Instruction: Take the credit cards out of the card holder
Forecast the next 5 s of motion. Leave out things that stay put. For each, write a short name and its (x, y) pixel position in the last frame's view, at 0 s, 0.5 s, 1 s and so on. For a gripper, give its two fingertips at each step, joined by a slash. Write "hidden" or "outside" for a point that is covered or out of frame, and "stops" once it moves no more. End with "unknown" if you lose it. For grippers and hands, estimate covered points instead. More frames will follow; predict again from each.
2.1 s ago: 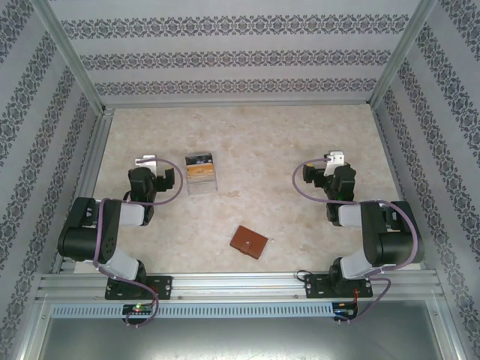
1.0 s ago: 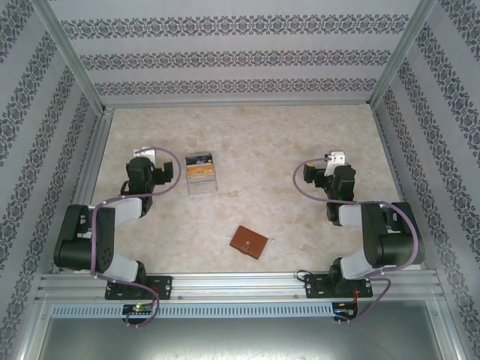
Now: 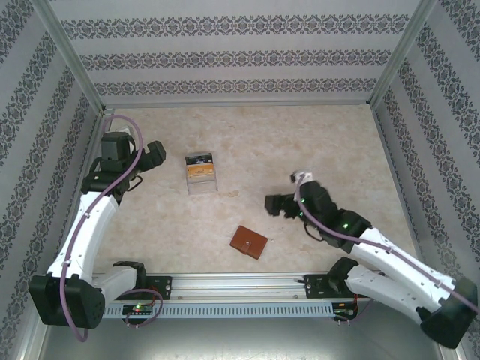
brown leather card holder: (249, 241) (249, 241) (254, 234) (256, 224) (254, 223) (251, 220) (244, 214) (242, 213) (242, 213) (241, 214) (237, 216)
left gripper: (160, 162)/(155, 154) (163, 166)/(158, 157) (163, 167)/(159, 159) (163, 168)/(159, 160) (164, 169)/(159, 160) (170, 171)/(166, 163) (184, 179)/(181, 170) (193, 185)/(190, 177) (193, 186)/(190, 178) (193, 186)/(190, 178) (200, 195)/(196, 188)
right gripper: (272, 214)/(273, 200) (253, 259)/(246, 243) (255, 250)/(247, 235) (264, 232)/(261, 217) (264, 232)/(261, 217) (263, 230)/(260, 217) (256, 212)/(253, 201) (250, 210)/(245, 200) (244, 217)/(237, 208) (243, 217)/(238, 209) (237, 217)/(233, 209)

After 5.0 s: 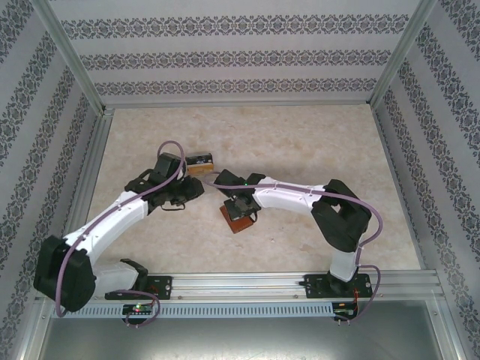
brown leather card holder: (236, 216) (229, 218) (227, 217) (225, 212) (223, 206) (230, 206) (234, 205) (232, 205) (234, 205) (235, 206) (237, 207)
left gripper: (200, 196)/(197, 188) (213, 207)/(210, 202) (216, 209)/(214, 206) (209, 196)/(207, 193) (204, 188)/(203, 184) (208, 193)/(207, 190) (216, 198)/(216, 195) (222, 202)/(221, 198) (226, 204)/(226, 201) (239, 204)/(238, 200) (244, 206)/(243, 203)
right gripper: (237, 217)/(233, 209) (232, 214)/(230, 209) (234, 210)/(233, 206) (233, 202)/(233, 199) (237, 199)/(237, 196) (258, 202)/(258, 199) (257, 204)/(257, 201) (252, 202)/(252, 200) (256, 204)/(256, 201) (258, 204)/(258, 201) (260, 210)/(261, 207)

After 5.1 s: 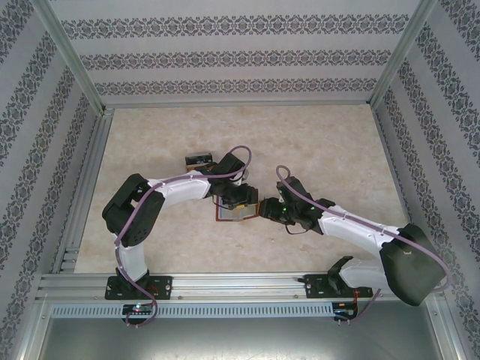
left gripper: (245, 206)/(244, 203) (240, 202)/(239, 200) (229, 204)/(228, 200) (222, 208)/(221, 204) (209, 209)/(209, 205) (199, 210)/(198, 206) (197, 211)/(196, 207) (208, 211)/(208, 207) (214, 211)/(213, 207) (221, 211)/(220, 207) (221, 211)/(221, 207)
right gripper: (260, 211)/(261, 208) (257, 214)/(258, 210) (257, 210)/(258, 206) (249, 201)/(249, 198) (229, 197)/(229, 193) (212, 203)/(212, 199) (217, 209)/(216, 204) (238, 207)/(237, 203) (230, 207)/(229, 202) (236, 206)/(236, 202) (233, 202)/(232, 198)

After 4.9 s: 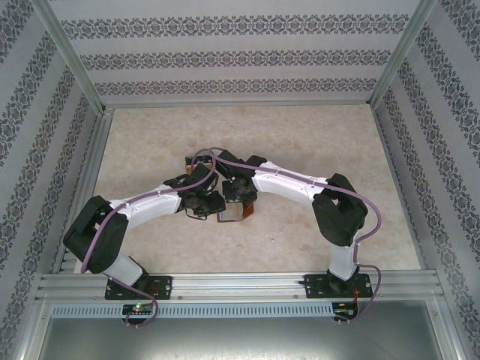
right gripper: (233, 202)/(232, 197) (233, 204)/(233, 200) (237, 205)/(237, 200) (241, 206)/(242, 199) (244, 205)/(244, 198) (243, 205)/(244, 198) (247, 207)/(245, 199) (245, 207)/(245, 199) (243, 206)/(244, 199) (249, 205)/(247, 196) (255, 206)/(254, 199)

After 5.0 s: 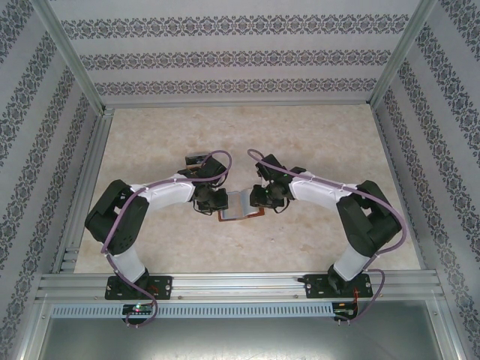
right gripper: (255, 205)/(254, 199) (253, 209)/(253, 202) (253, 209)/(253, 202) (253, 209)/(253, 202) (254, 209)/(254, 202) (257, 204)/(257, 197) (242, 201)/(243, 194) (239, 206)/(239, 199) (240, 207)/(241, 200) stops

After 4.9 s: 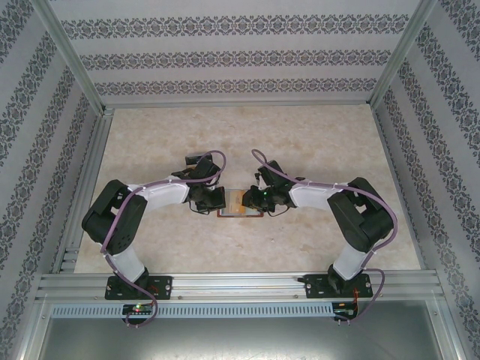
orange credit card: (238, 202) (237, 202) (249, 197) (246, 186) (219, 167) (203, 156) hidden hidden hidden hidden (199, 170)
left gripper: (221, 208)/(220, 204) (221, 208)/(220, 204) (221, 207)/(220, 203) (208, 204)/(207, 199) (177, 197)/(175, 191) (153, 198)/(149, 190) (145, 205)/(141, 197) (146, 206)/(141, 198) (146, 206)/(142, 199) (147, 207)/(143, 200) (150, 208)/(146, 200)
right gripper: (243, 205)/(244, 201) (244, 204)/(245, 201) (255, 199)/(256, 196) (252, 189)/(253, 186) (225, 171)/(227, 168) (206, 163)/(207, 160) (201, 167)/(201, 164) (200, 169)/(201, 166) stops

